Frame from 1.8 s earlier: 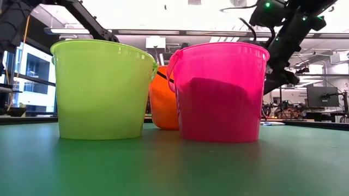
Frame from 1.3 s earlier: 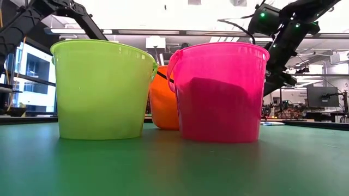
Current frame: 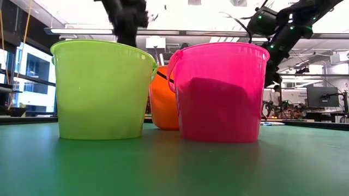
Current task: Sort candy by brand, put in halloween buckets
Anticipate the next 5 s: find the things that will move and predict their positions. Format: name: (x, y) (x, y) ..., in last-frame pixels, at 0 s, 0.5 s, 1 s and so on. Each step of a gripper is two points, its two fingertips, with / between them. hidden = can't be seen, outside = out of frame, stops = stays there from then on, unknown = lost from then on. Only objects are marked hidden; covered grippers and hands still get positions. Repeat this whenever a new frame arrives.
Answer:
teal and white candy packet: hidden hidden hidden hidden hidden hidden hidden hidden hidden (170, 42) (126, 27)
robot's left gripper: (136, 52)/(136, 52) (129, 6)/(129, 5) (115, 38)/(113, 25) (121, 70)/(123, 63) (129, 67)/(131, 60) (135, 65)/(137, 59) (136, 65)/(139, 58) (136, 64)/(139, 57) (136, 65)/(140, 59) (143, 55)/(147, 50) (150, 50)/(154, 43)
robot's right gripper: (239, 89)/(248, 95) (240, 86)/(242, 92) (235, 74)/(241, 84) (241, 93)/(255, 94) (240, 118)/(252, 116) (253, 128)/(263, 123) (249, 127)/(260, 123) (256, 124)/(256, 124) (224, 81)/(224, 81) (178, 32)/(178, 33) (136, 2)/(136, 2)

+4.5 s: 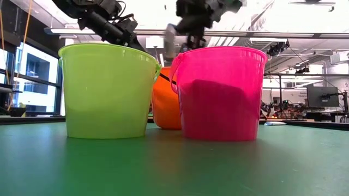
teal and white candy packet: (170, 42) (126, 27) (115, 37) hidden hidden hidden hidden hidden hidden hidden hidden
robot's left gripper: (143, 55)/(147, 50) (150, 50)/(154, 43) (138, 14)/(141, 5) (127, 52)/(132, 48) (110, 96)/(115, 96) (105, 105)/(106, 107) (100, 111)/(97, 112) (100, 114)/(97, 115) (96, 118)/(92, 118) (96, 119)/(94, 119) (102, 107)/(102, 107)
robot's right gripper: (178, 32)/(178, 33) (136, 2)/(136, 2) (123, 12)/(130, 34) (165, 39)/(171, 46) (208, 54)/(213, 58) (231, 68)/(240, 76) (228, 68)/(236, 77) stops

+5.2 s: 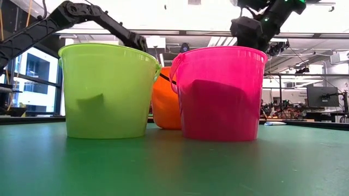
teal and white candy packet: (275, 124) (275, 124) (275, 124) (275, 124) (275, 124) (275, 124) (275, 124) (275, 124) (275, 124) (271, 111) hidden
robot's left gripper: (111, 99)/(111, 99) (130, 54)/(130, 54) outside (125, 15)/(125, 2) (114, 22)/(112, 2) (124, 43)/(132, 33) (130, 38)/(137, 29) (132, 58)/(138, 49) (135, 63)/(140, 54) (131, 63)/(136, 55) (135, 57)/(138, 47)
robot's right gripper: (230, 67)/(235, 74) (247, 55)/(252, 61) (247, 54)/(252, 61) (245, 46)/(251, 57) (256, 65)/(270, 72) (255, 103)/(269, 106) (258, 115)/(272, 117) (264, 120)/(276, 120) (267, 126)/(278, 124) (275, 119)/(276, 119) (233, 76)/(233, 76)

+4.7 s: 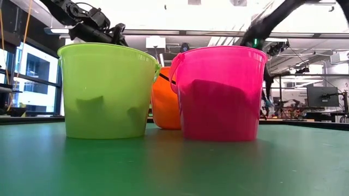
teal and white candy packet: (268, 102) hidden (178, 23) (144, 17) (117, 34) hidden hidden hidden hidden hidden hidden
robot's left gripper: (131, 61)/(136, 52) (141, 52)/(144, 41) outside outside outside outside outside (95, 1)/outside (95, 1)/outside (95, 1)/(94, 0) (87, 1)/outside
robot's right gripper: (268, 104)/(268, 104) (208, 58)/(208, 58) (190, 16)/(190, 16) (147, 10)/(147, 10) (114, 22)/(119, 34) (167, 17)/(171, 33) (241, 15)/(241, 16) (278, 30)/(278, 31) (276, 36)/(276, 36) (282, 63)/(282, 63) (284, 62)/(284, 62)

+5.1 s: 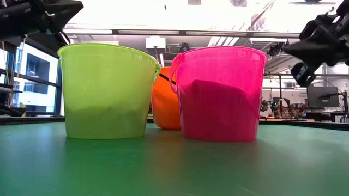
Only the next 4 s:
robot's left gripper: outside (83, 2)/(83, 1) (83, 2)/(83, 0) (89, 29)/(88, 28) (89, 39)/(89, 38) stops
robot's right gripper: (285, 53)/(285, 53) (286, 40)/(286, 40) stops

